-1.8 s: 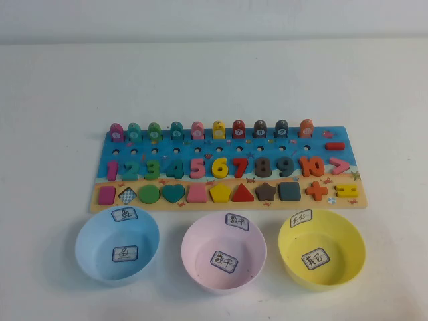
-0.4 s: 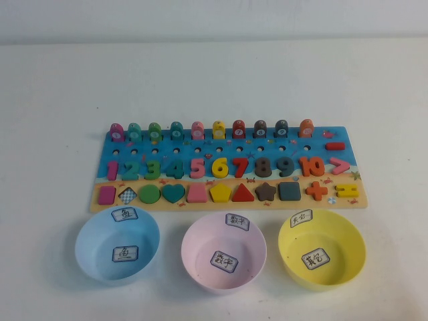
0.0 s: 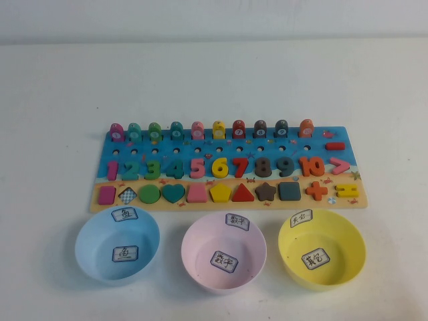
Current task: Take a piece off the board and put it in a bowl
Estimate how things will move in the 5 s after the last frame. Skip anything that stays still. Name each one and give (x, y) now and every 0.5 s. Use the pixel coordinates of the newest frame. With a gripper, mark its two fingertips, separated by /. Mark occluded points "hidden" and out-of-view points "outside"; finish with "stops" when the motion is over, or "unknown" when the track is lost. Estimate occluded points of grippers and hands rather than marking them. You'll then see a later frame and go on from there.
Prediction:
robot's left gripper: outside outside (20, 183)/(20, 183) (92, 124)/(92, 124) (94, 145)/(106, 147) (104, 167)/(126, 170) (101, 163)/(121, 167) (103, 171)/(119, 173) (105, 171)/(118, 173) (105, 170)/(119, 172) (102, 168)/(120, 170)

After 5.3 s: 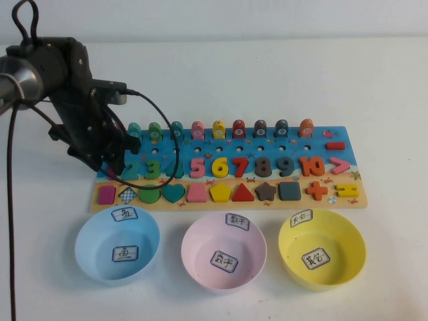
wooden number and shape puzzle board: (228, 169) (228, 169) (228, 169) (231, 175) (233, 180) (233, 180) (232, 180) stops
yellow bowl: (322, 249) (322, 249) (322, 249) (322, 250) (322, 251) (322, 251) (322, 251) (321, 255) (321, 260) stops
robot's left gripper: (101, 167)/(118, 170) (102, 168)/(119, 171) (106, 170)/(115, 171) (112, 171)/(116, 171) (112, 171)/(116, 171) (112, 171)/(116, 171) (112, 171)/(116, 171) (110, 170)/(114, 171) (112, 168)/(116, 169) (113, 166)/(117, 167) (113, 164)/(117, 165)

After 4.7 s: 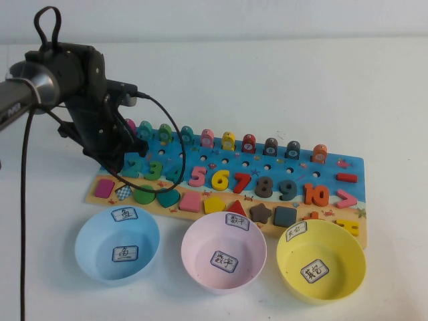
magenta number 1 piece: (116, 165) (116, 164) (114, 162) (114, 162) (114, 162) (114, 162) (114, 162) (114, 162) (114, 162) (113, 160) (108, 149)
robot's left gripper: (113, 165)/(117, 166) (113, 164)/(117, 165) (111, 162)/(115, 163) (111, 162)/(115, 163) (111, 162)/(115, 163) (111, 162)/(115, 163) (111, 162)/(114, 163) (111, 162)/(114, 163) (111, 162)/(114, 163) (110, 162)/(113, 163) (104, 138)/(108, 139)
robot's right gripper: outside outside outside outside outside (341, 122)/(341, 122) (320, 138)/(320, 138) (310, 148)/(310, 148) stops

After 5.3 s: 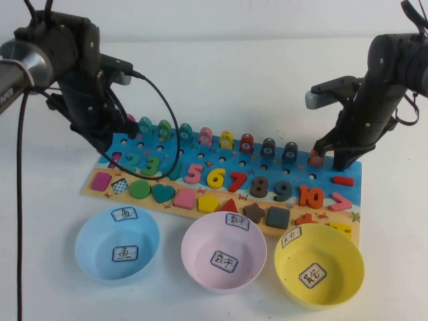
magenta number 1 piece: (105, 142) (123, 145) (195, 187) (222, 210) (223, 229) (218, 245) stops
robot's left gripper: (100, 143)/(104, 145) (108, 120)/(112, 122) (195, 183)/(198, 186) (228, 209)/(231, 212) (223, 231)/(226, 235) (221, 233)/(233, 247) (234, 190)/(244, 200) (215, 127)/(215, 127) (96, 168)/(96, 168) (25, 217)/(25, 217) (27, 227)/(27, 227)
robot's right gripper: (308, 150)/(308, 150) (308, 150)/(308, 150) (307, 150)/(307, 150) (306, 150)/(306, 150) (303, 149)/(303, 149) (303, 149)/(303, 149) (303, 144)/(303, 144) (314, 105)/(314, 105) (329, 60)/(329, 60) (387, 79)/(387, 79) outside

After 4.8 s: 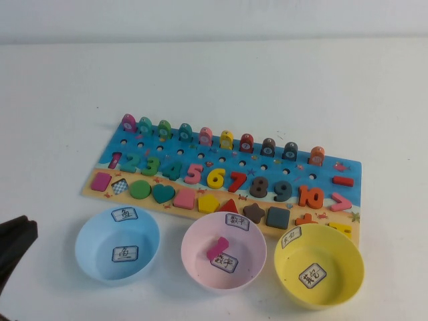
robot's left gripper: (27, 227)/(27, 227) (27, 227)/(27, 227) (27, 227)/(27, 227) (27, 227)/(27, 227) (27, 227)/(27, 227) (25, 231)/(25, 231) (25, 232)/(25, 232) (25, 232)/(25, 232) (30, 249)/(30, 249) outside outside
robot's right gripper: (427, 77)/(427, 77) outside outside outside outside outside stops

